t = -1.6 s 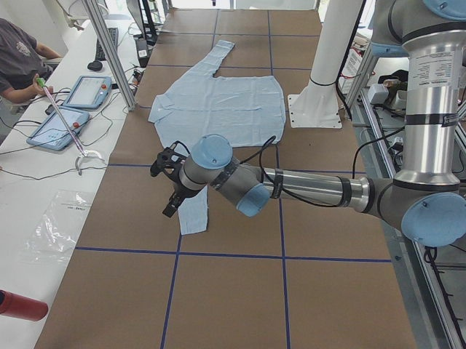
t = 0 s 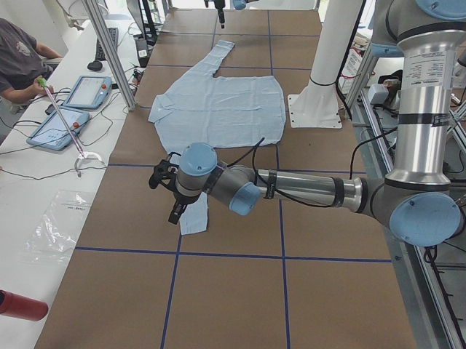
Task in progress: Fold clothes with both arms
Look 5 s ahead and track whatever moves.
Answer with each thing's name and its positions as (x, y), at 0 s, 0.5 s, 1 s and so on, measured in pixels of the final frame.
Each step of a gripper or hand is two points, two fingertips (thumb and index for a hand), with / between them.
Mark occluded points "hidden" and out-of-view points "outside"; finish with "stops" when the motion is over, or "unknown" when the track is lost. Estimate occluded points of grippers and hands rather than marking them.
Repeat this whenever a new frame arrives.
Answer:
dark drink bottle: hidden hidden hidden hidden hidden hidden hidden hidden hidden (48, 40) (40, 54)
hand on the left: (39, 79)/(52, 89) (39, 79)/(51, 89) (39, 79)/(50, 90) (42, 77)/(52, 87) (51, 72)/(60, 79) (60, 67)/(67, 71) (61, 62)/(69, 66) (57, 57)/(65, 62) (52, 52)/(62, 59) (44, 49)/(56, 57) (33, 49)/(48, 57)
hand on the right: outside outside outside outside outside (131, 20)/(139, 15) (115, 23)/(124, 20) (88, 29)/(98, 27) (61, 35)/(72, 34) (43, 40)/(55, 41) (35, 44)/(49, 45)
robot's left gripper: (175, 218)/(187, 196) (175, 216)/(187, 194) (175, 215)/(188, 192) (175, 214)/(188, 192) (175, 213)/(188, 190) (175, 210)/(188, 188) (175, 207)/(188, 185) (175, 207)/(188, 185) (176, 206)/(189, 185) (177, 208)/(190, 186) (177, 215)/(188, 194)
robot's right gripper: (223, 29)/(222, 24) (222, 37)/(223, 33) (222, 41)/(223, 37) (221, 44)/(222, 40) (221, 45)/(222, 42) (219, 43)/(219, 43) (213, 45)/(213, 45) (207, 68)/(208, 68) (197, 96)/(197, 96) (194, 109)/(195, 109) (193, 113)/(196, 112)

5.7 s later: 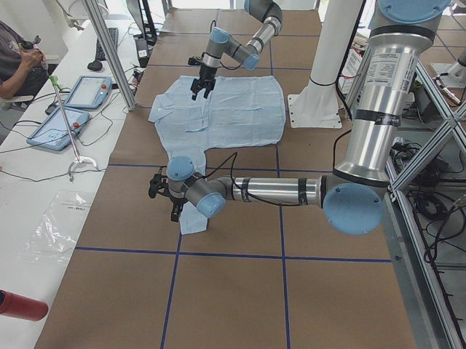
light blue shirt: (211, 125) (211, 125) (211, 125) (212, 124) (212, 122) (213, 120) (215, 116) (217, 113) stops
dark drink bottle: (33, 57) (28, 49) (19, 34) (16, 30) (16, 32) (15, 30) (6, 13) hidden hidden hidden hidden
hand on the left: (21, 48)/(40, 53) (24, 52)/(41, 58) outside outside outside (44, 74)/(49, 77) outside outside outside outside outside
hand on the right: (32, 49)/(42, 54) (31, 47)/(38, 51) (22, 35)/(30, 35) (19, 31)/(27, 31) (19, 31)/(27, 31) (17, 30)/(26, 29) (11, 21)/(17, 17) outside outside outside outside
robot's left gripper: (177, 218)/(183, 198) (180, 231)/(185, 212) (184, 234)/(188, 217) (186, 233)/(189, 219) (187, 228)/(188, 223) (184, 187)/(184, 187) (197, 117)/(197, 117) (207, 79)/(207, 79) (211, 72)/(210, 70) (218, 68)/(214, 53) (224, 80)/(221, 62)
robot's right gripper: (193, 100)/(204, 99) (196, 98)/(206, 96) (196, 98)/(206, 96) (196, 98)/(207, 96) (197, 97)/(207, 96) (201, 88)/(210, 87) (204, 69)/(212, 67) (205, 57)/(211, 53) (206, 53)/(212, 49) (214, 60)/(220, 57) (238, 79)/(245, 75)

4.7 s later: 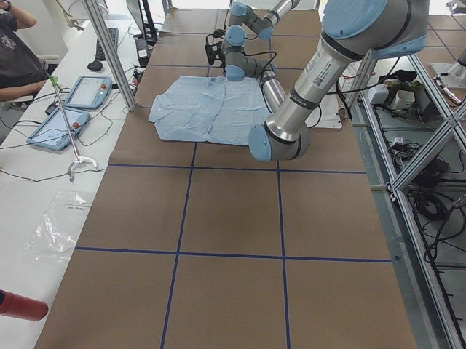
dark drink bottle: hidden hidden hidden hidden (39, 62) (41, 58) (42, 54) (44, 50) hidden hidden hidden
hand on the right: outside outside outside outside (32, 49)/(46, 49) (34, 49)/(48, 49) (36, 49)/(50, 49) (38, 48)/(52, 49) (64, 40)/(77, 40) (95, 31)/(105, 29) (125, 22)/(133, 19)
robot's left gripper: (223, 73)/(219, 56) (222, 82)/(219, 64) (219, 84)/(216, 66) (218, 85)/(215, 67) (217, 85)/(214, 67) (217, 85)/(214, 67) (238, 106)/(234, 89) (264, 133)/(259, 118) (277, 140)/(271, 127) (279, 144)/(273, 132) (278, 145)/(273, 135)
robot's right gripper: (221, 68)/(228, 65) (249, 81)/(255, 76) (263, 80)/(270, 75) (267, 79)/(273, 74) (268, 81)/(273, 76) (270, 79)/(271, 79) stops

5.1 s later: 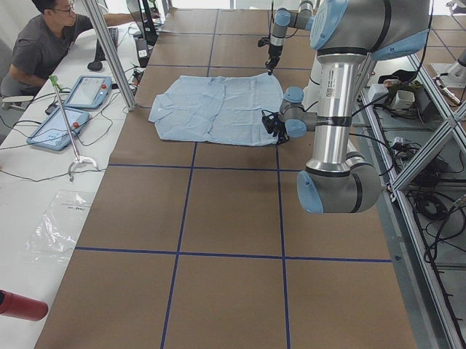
light blue shirt: (218, 111) (218, 110) (216, 108) (214, 105) (207, 105) (198, 107) (195, 108) stops
hand on the right: (133, 20)/(140, 16) (95, 27)/(103, 26) outside outside outside outside outside outside outside outside outside
robot's left gripper: (277, 144)/(274, 137) (275, 140)/(274, 139) (276, 126)/(276, 126) (277, 101)/(277, 101) (244, 92)/(244, 92) (204, 110)/(204, 109) (178, 121)/(178, 120) (165, 127)/(165, 127) (162, 131)/(162, 123) (157, 132)/(157, 116) (157, 133)/(157, 117)
robot's right gripper: (269, 76)/(269, 76) (269, 76)/(269, 76) (269, 72)/(269, 72) (270, 59)/(270, 59) (244, 54)/(244, 54) (214, 54)/(214, 54) (194, 62)/(194, 62) (186, 68)/(186, 68) (182, 70)/(188, 68) (203, 72)/(213, 69) (215, 78)/(225, 75)

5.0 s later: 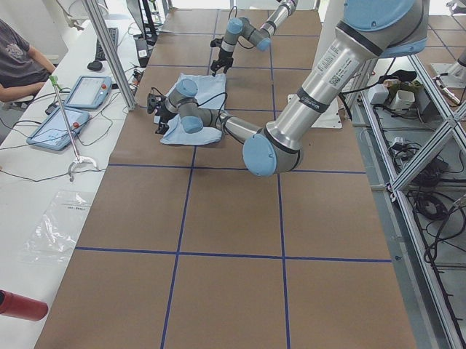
light blue shirt: (192, 110) (192, 110) (192, 110) (195, 109) (215, 102) (236, 95) (244, 93) stops
robot's left gripper: (157, 133)/(157, 117) (157, 133)/(157, 117) (157, 134)/(157, 118) (157, 133)/(157, 117) (159, 132)/(160, 116) (166, 133)/(166, 117) (173, 132)/(173, 116) (189, 128)/(188, 111) (229, 127)/(225, 110) (244, 131)/(239, 116) (242, 125)/(241, 122)
robot's right gripper: (215, 77)/(225, 75) (216, 79)/(226, 76) (220, 79)/(222, 78) (225, 75)/(226, 75) (250, 69)/(250, 69) (280, 67)/(280, 67) (290, 67)/(293, 63) (279, 60)/(288, 53) (244, 60)/(254, 56) (236, 60)/(246, 56) (235, 61)/(245, 57)

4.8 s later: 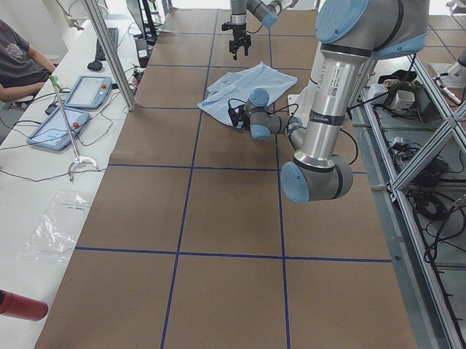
light blue shirt: (245, 93) (237, 97) (228, 102) (220, 106) (217, 107) (215, 108) stops
robot's left gripper: (243, 127)/(240, 121) (240, 122)/(239, 122) (210, 116)/(210, 116) (173, 116)/(173, 116) (163, 121)/(163, 116) (170, 125)/(170, 109) (177, 124)/(178, 106) stops
robot's right gripper: (236, 61)/(246, 57) (234, 61)/(244, 57) (233, 62)/(243, 58) (231, 62)/(242, 59) (229, 63)/(239, 59) (230, 71)/(240, 67) (241, 83)/(247, 76) (251, 93)/(250, 83) (257, 97)/(251, 87) stops

